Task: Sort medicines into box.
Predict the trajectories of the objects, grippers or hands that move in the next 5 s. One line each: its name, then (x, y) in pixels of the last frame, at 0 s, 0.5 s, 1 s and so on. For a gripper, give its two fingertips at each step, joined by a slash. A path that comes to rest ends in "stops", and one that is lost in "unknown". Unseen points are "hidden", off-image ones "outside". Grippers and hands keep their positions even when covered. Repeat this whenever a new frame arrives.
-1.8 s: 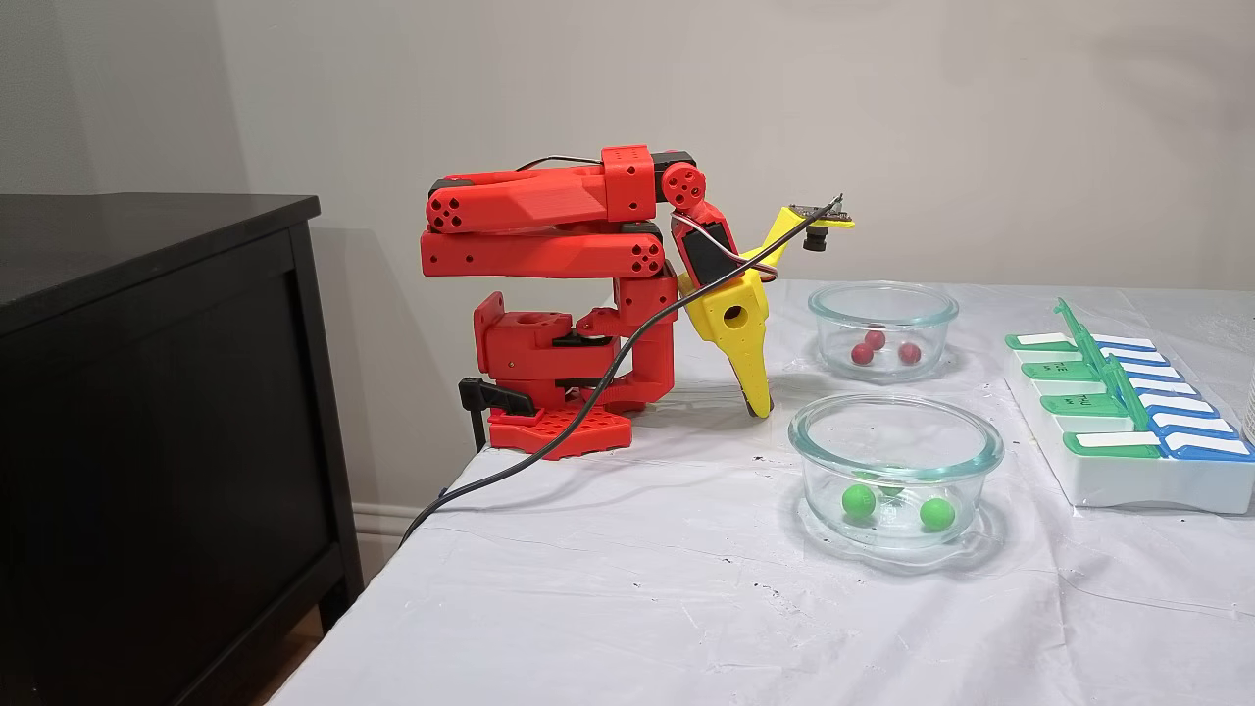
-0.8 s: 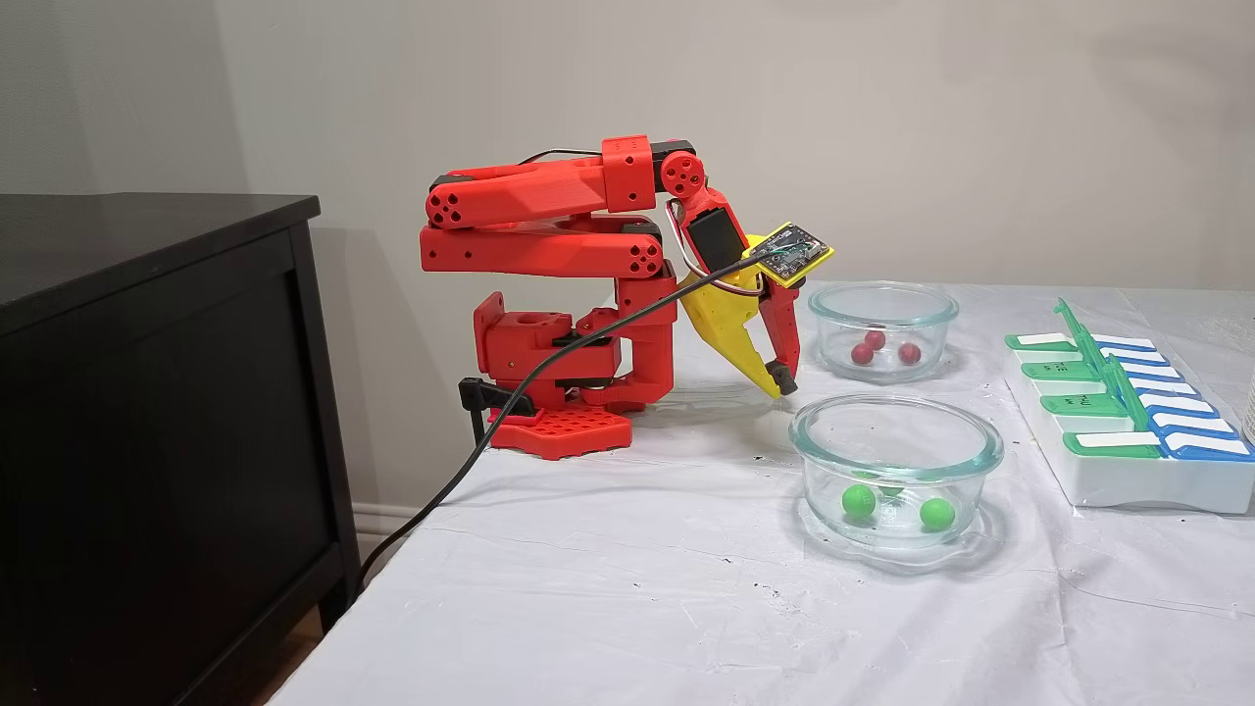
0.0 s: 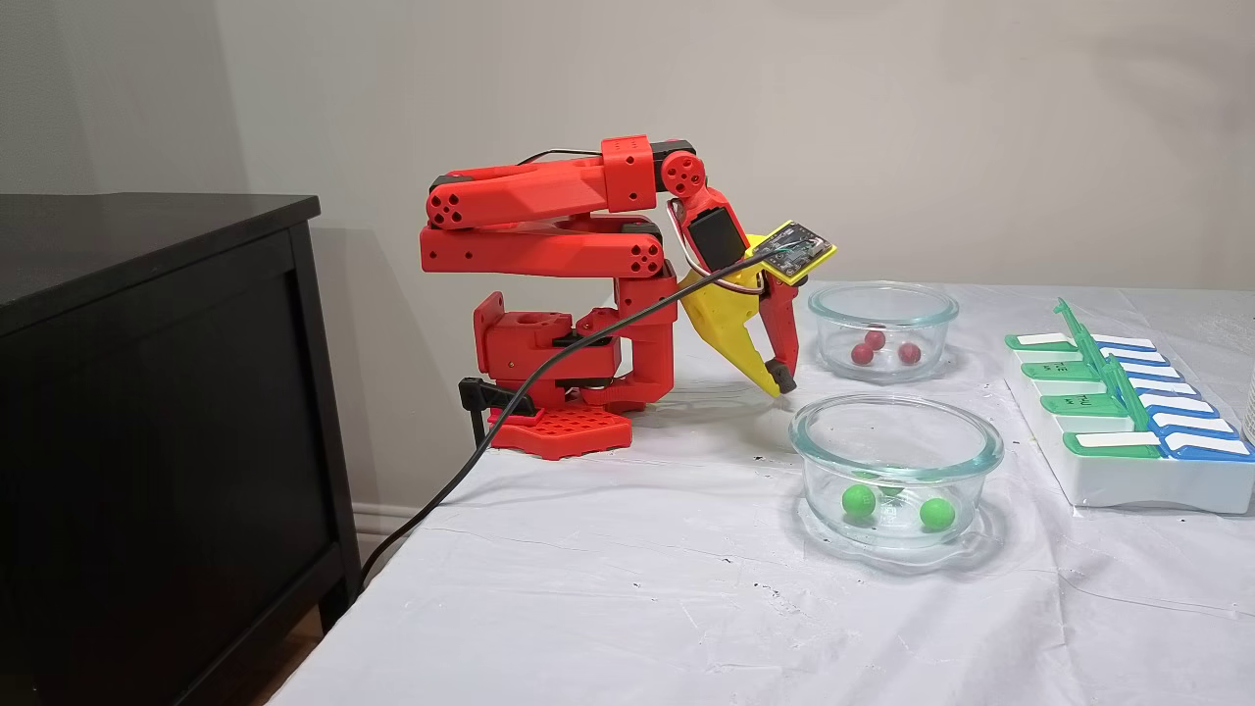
yellow and red gripper: (780, 398)/(792, 390) (812, 367)/(824, 357) (841, 243)/(851, 231) (853, 241)/(863, 231) (841, 259)/(857, 249) (853, 286)/(886, 269) (851, 300)/(889, 285) (848, 314)/(892, 302) (848, 329)/(894, 317) (851, 340)/(895, 324) (853, 343)/(894, 327)

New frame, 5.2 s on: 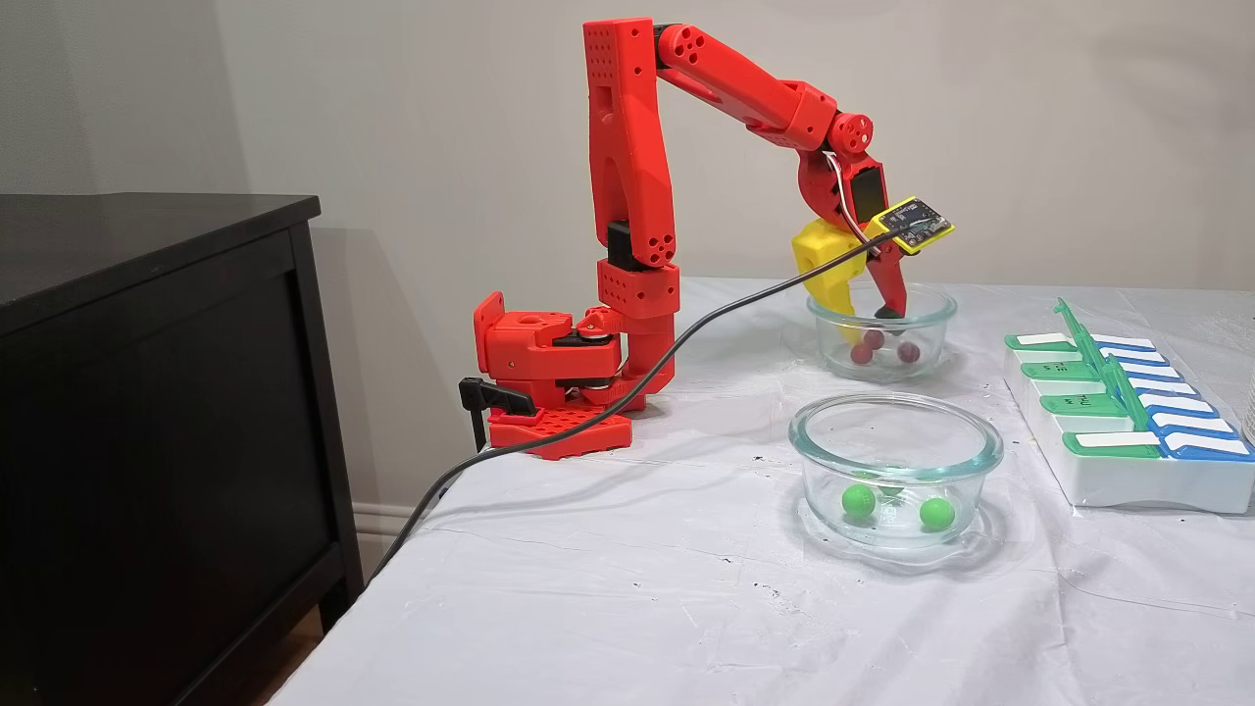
red ball: (873, 339) (866, 338) (860, 338) stops
yellow and red gripper: (853, 343)/(892, 328) (846, 343)/(887, 330) (840, 343)/(882, 332) (835, 344)/(879, 336) (835, 347)/(882, 342) (835, 342)/(886, 340) (835, 337)/(883, 335) (837, 341)/(872, 339) (839, 348)/(860, 346) (835, 347)/(878, 347) (837, 344)/(878, 346)

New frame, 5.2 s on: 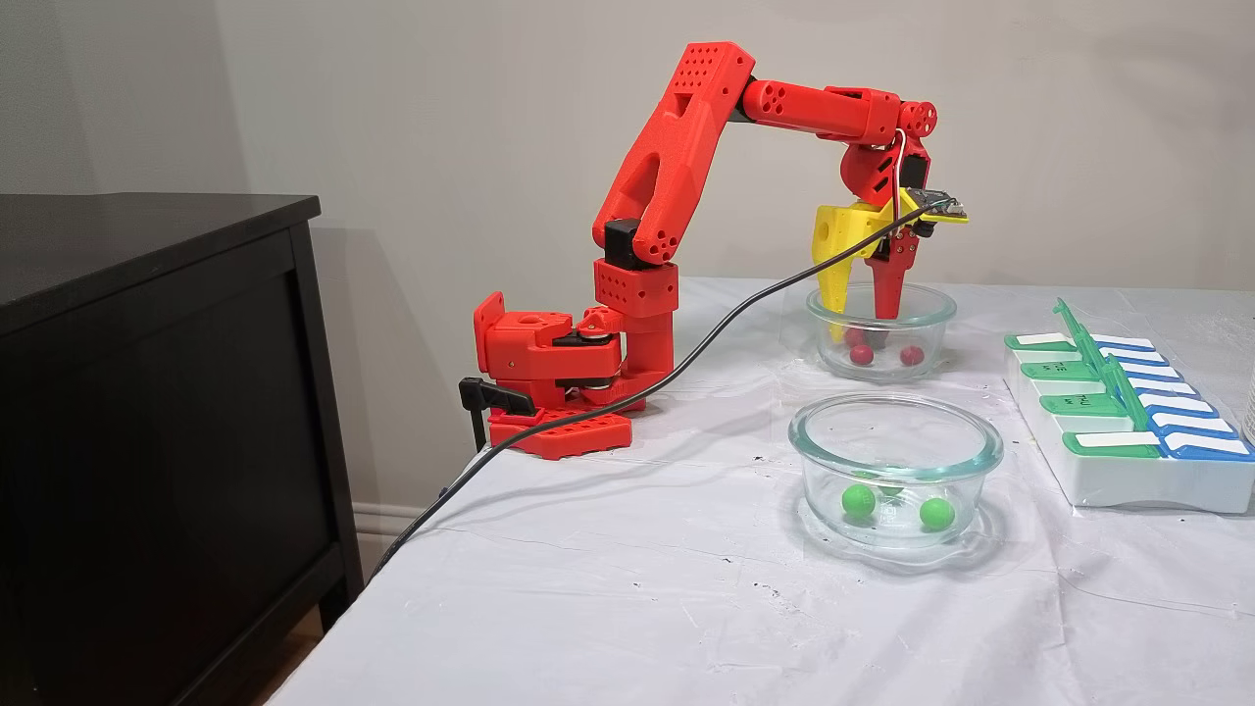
red ball: (853, 337) (850, 338) (847, 339) (847, 339) (847, 339) (885, 292) (968, 271) (994, 295) (1011, 312) (1032, 328) (1059, 353)
yellow and red gripper: (837, 343)/(878, 345) (835, 345)/(871, 344) (833, 347)/(864, 343) (833, 347)/(863, 343) (833, 346)/(863, 343) (871, 300)/(899, 296) (954, 280)/(983, 275) (980, 305)/(1011, 299) (998, 322)/(1029, 316) (1018, 333)/(1050, 326) (1029, 338)/(1069, 329)

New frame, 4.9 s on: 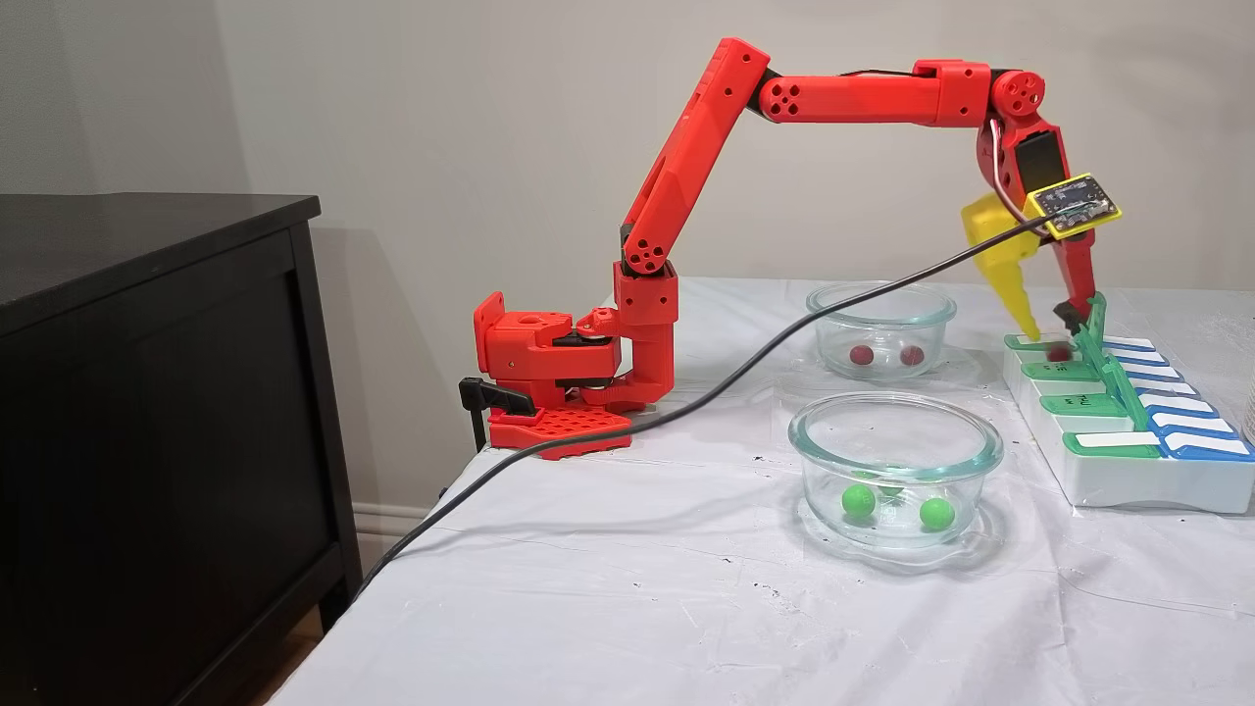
yellow and red gripper: (1033, 337)/(1075, 328) (1010, 343)/(1045, 333) (949, 332)/(979, 324) (888, 321)/(912, 314) (850, 319)/(872, 313) (849, 332)/(870, 327) (848, 346)/(868, 340) (849, 356)/(871, 349) (849, 358)/(874, 351) stops

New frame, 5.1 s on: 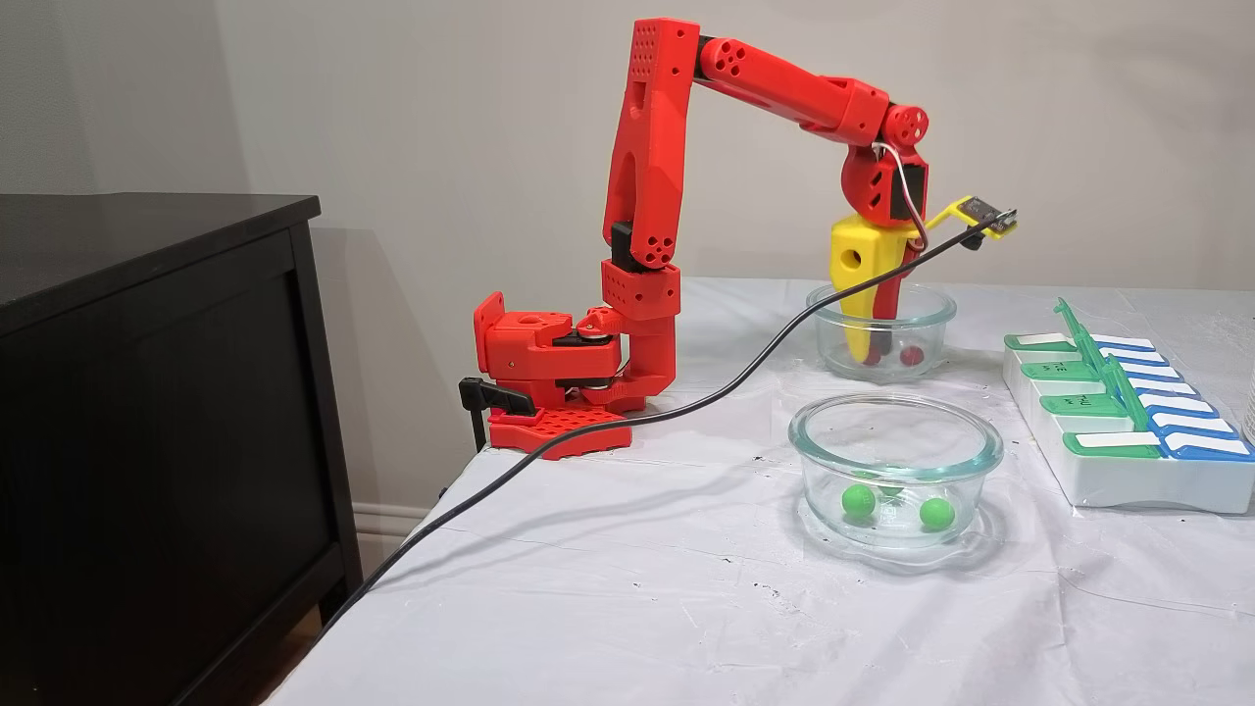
red ball: (869, 355) (869, 353) (875, 333) (910, 289) (976, 286) (1017, 318) (1027, 337) (1054, 357) hidden hidden hidden
yellow and red gripper: (859, 363)/(881, 353) (864, 366)/(881, 358) (868, 346)/(886, 339) (898, 304)/(922, 297) (964, 304)/(995, 293) (1005, 337)/(1039, 325) (1015, 357)/(1048, 343) (1043, 377)/(1075, 361) (1050, 392)/(1092, 366) (1010, 345)/(1040, 326) (931, 304)/(948, 294)

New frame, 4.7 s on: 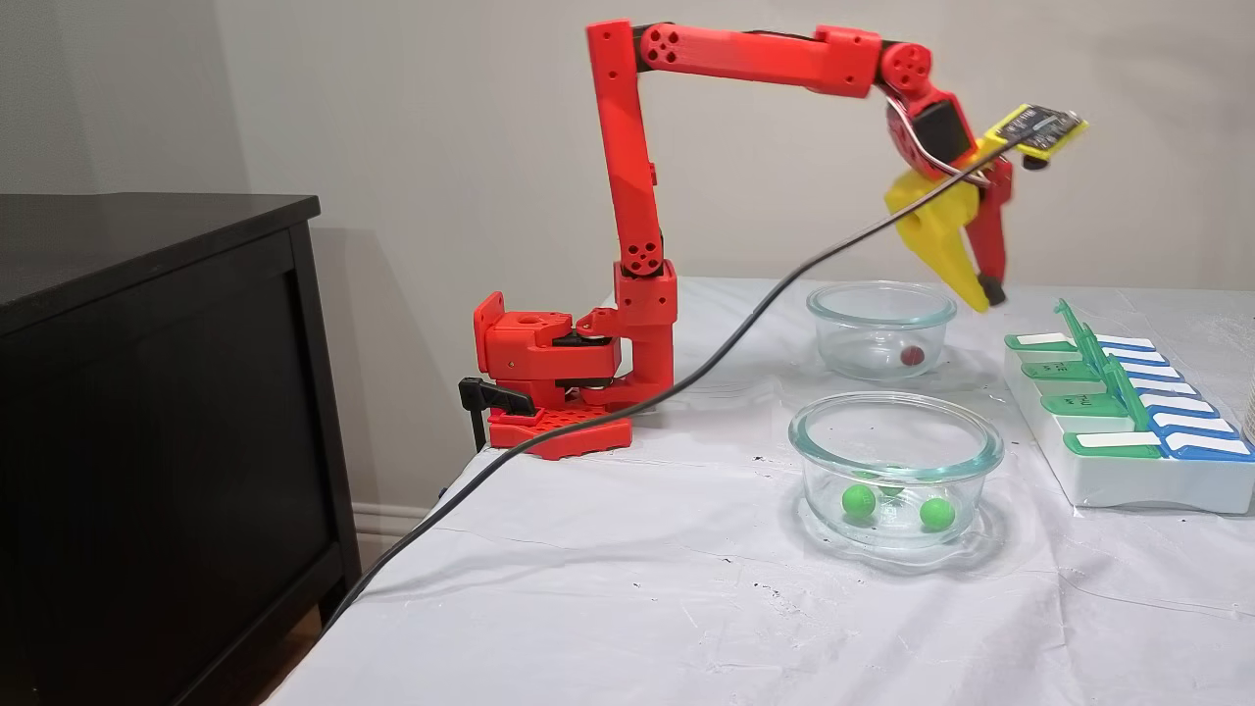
yellow and red gripper: (982, 312)/(1000, 302) (896, 298)/(914, 288) (888, 331)/(906, 318) (898, 351)/(916, 333) (908, 353)/(920, 333) (896, 349)/(914, 331) (899, 354)/(917, 336) (906, 363)/(920, 346) (912, 370)/(923, 355) (915, 373)/(925, 359) (896, 358)/(911, 345)

